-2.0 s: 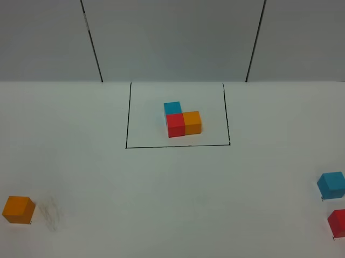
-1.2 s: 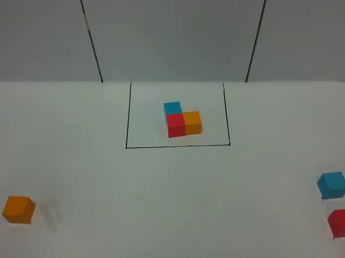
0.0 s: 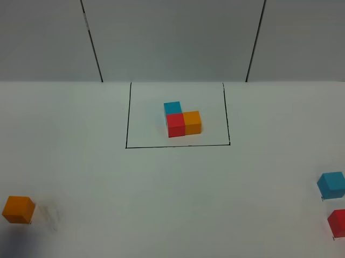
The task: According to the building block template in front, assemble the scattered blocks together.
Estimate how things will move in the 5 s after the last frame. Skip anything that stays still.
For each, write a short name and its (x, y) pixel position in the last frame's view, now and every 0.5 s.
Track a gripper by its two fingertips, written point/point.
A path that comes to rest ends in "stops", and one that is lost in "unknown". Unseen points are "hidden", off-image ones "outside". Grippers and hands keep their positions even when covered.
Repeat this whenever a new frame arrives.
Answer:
orange cube: (19, 210) (19, 210) (19, 210) (19, 210) (19, 210) (49, 198) (100, 180) (151, 163) (215, 192) (219, 211) (216, 216)
left gripper: outside (4, 203)/(0, 203) (19, 205)/(0, 205) (28, 212)/(2, 212) (31, 213)/(5, 212) (58, 202)/(39, 197) (105, 187)/(93, 175) (152, 174)/(147, 155) (217, 201)/(215, 182) (221, 218)/(219, 201) (219, 222)/(217, 204)

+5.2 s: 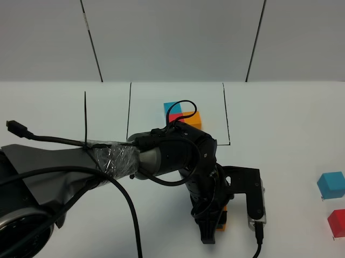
left gripper: (218, 224)/(217, 205) (217, 231)/(216, 201) (210, 201)/(205, 176) (154, 121)/(139, 104) (63, 89)/(43, 76) outside outside outside outside outside outside

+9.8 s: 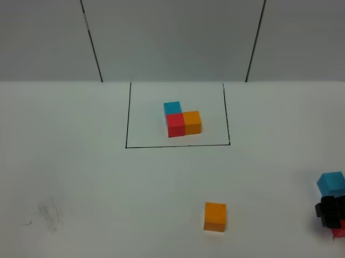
red cube: (341, 223) (341, 223) (341, 223) (341, 223) (340, 224) (284, 189) (228, 173) (186, 182) (179, 191) (178, 201) (182, 209)
right gripper: (328, 226)/(344, 223) (327, 224)/(344, 222) (322, 228)/(344, 225) (326, 228)/(344, 223) (330, 229)/(344, 220) (280, 198)/(289, 183) (227, 184)/(231, 165) (185, 192)/(187, 172) (177, 200)/(181, 180) (177, 208)/(181, 190) (180, 216)/(183, 198)

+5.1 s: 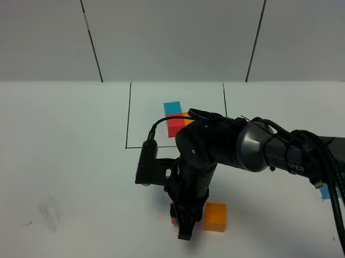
red cube: (183, 211) (183, 211) (191, 216) (193, 215) (195, 214) stops
right gripper: (181, 218)/(184, 199) (181, 218)/(185, 200) (189, 223)/(192, 205) (192, 223)/(194, 204) (193, 221)/(196, 203) (195, 220)/(197, 201) (195, 222)/(197, 196) (217, 207)/(227, 181) (267, 170)/(295, 152) (319, 172)/(340, 162) (322, 180)/(344, 172)

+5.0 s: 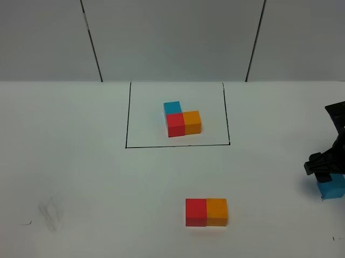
blue cube: (332, 185) (332, 185) (332, 183) (329, 172) (268, 146) (232, 148) (217, 159) (203, 170) (192, 175) (195, 179) (197, 183)
right gripper: (322, 181)/(344, 173) (320, 187)/(344, 179) (319, 189)/(344, 182) (317, 176)/(341, 173) (257, 149)/(281, 146) (220, 152)/(244, 148) (206, 162)/(230, 160) (191, 173)/(215, 172) (181, 178)/(205, 177) (183, 183)/(207, 181) (185, 187)/(209, 185)

